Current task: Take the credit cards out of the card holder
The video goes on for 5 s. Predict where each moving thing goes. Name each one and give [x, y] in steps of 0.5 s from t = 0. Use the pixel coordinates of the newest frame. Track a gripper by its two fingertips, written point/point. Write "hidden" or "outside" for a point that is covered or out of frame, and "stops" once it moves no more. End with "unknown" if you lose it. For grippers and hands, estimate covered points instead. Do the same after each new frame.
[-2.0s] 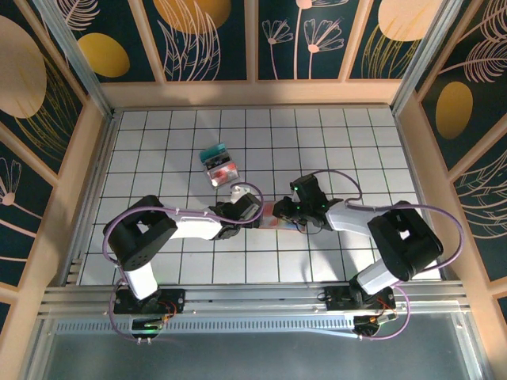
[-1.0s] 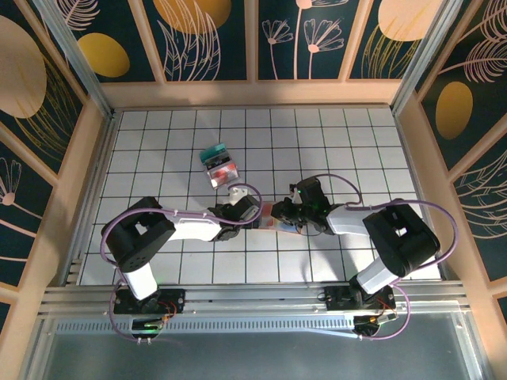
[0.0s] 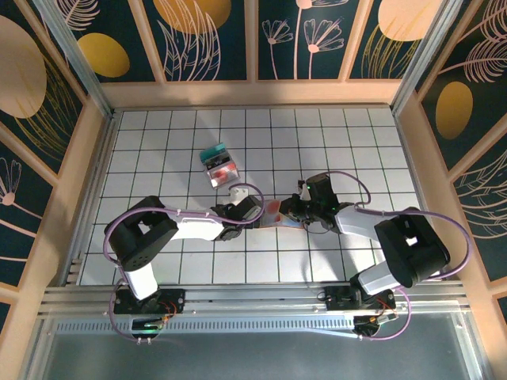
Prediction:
red and white credit card: [273, 211] [279, 210] [285, 210] [289, 204] [289, 191] [284, 179] [276, 175] [274, 174] [273, 173] [258, 163] [232, 148]
robot's left gripper: [229, 210]/[255, 211] [229, 210]/[255, 211] [229, 210]/[255, 211] [224, 212]/[251, 214] [224, 186]/[250, 183] [244, 178]/[264, 178] [258, 176]/[270, 177] [266, 175]/[272, 176] [270, 174]/[270, 174] [252, 162]/[252, 162] [226, 146]/[226, 146]
robot's right gripper: [280, 207]/[280, 207] [284, 208]/[284, 208] [289, 208]/[289, 208] [295, 202]/[295, 202] [296, 188]/[296, 188] [292, 176]/[292, 176] [285, 173]/[285, 173] [283, 172]/[283, 172] [281, 172]/[282, 172] [287, 170]/[298, 173] [302, 172]/[321, 177]

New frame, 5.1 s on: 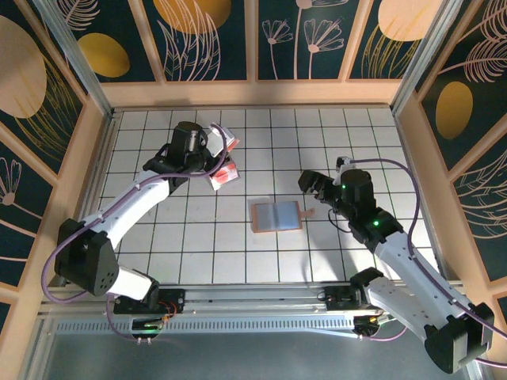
red and white credit card: [227, 145] [219, 154] [222, 164] [223, 170] stops
robot's left gripper: [225, 149]/[225, 149] [215, 155]/[215, 155] [218, 163]/[218, 163] [222, 167]/[222, 167] [222, 170]/[222, 170] [222, 163]/[224, 167] [215, 154]/[222, 164] [204, 147]/[222, 168] [194, 146]/[217, 164] [161, 148]/[192, 151] [124, 180]/[151, 167]
robot's right gripper: [304, 173]/[324, 179] [310, 171]/[331, 177] [311, 172]/[335, 180] [312, 173]/[336, 181] [312, 173]/[335, 181] [312, 173]/[335, 181] [317, 171]/[342, 180] [319, 172]/[345, 182] [322, 170]/[349, 181] [340, 169]/[367, 181] [345, 166]/[376, 176]

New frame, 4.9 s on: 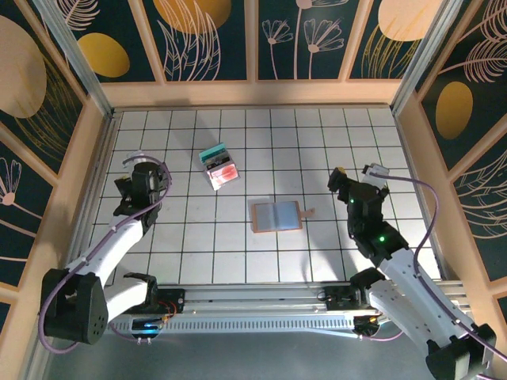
robot's left gripper: [127, 177]/[156, 165] [119, 181]/[146, 166] [125, 171]/[154, 161] [138, 162]/[167, 159] [140, 162]/[170, 162] [139, 175]/[169, 174] [147, 175]/[176, 176] [138, 175]/[167, 171] [134, 171]/[163, 165] [135, 171]/[164, 166] [138, 172]/[166, 168]
robot's right gripper: [344, 168]/[374, 179] [355, 160]/[386, 170] [362, 162]/[391, 174] [362, 165]/[391, 177] [363, 166]/[391, 178] [362, 170]/[390, 182] [360, 171]/[388, 182] [360, 171]/[388, 183] [359, 171]/[387, 182] [359, 170]/[387, 181] [353, 168]/[382, 175]

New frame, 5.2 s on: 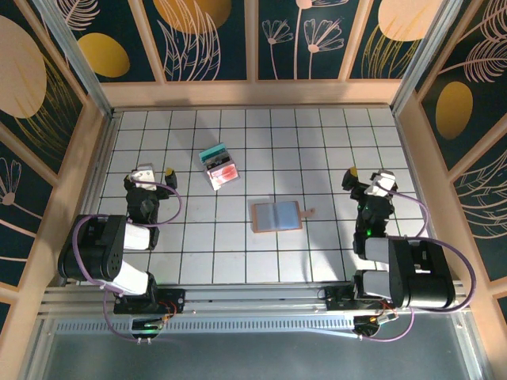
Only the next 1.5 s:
robot's right gripper: [358, 168]/[387, 175] [350, 173]/[377, 178] [339, 169]/[365, 168] [338, 169]/[365, 168]

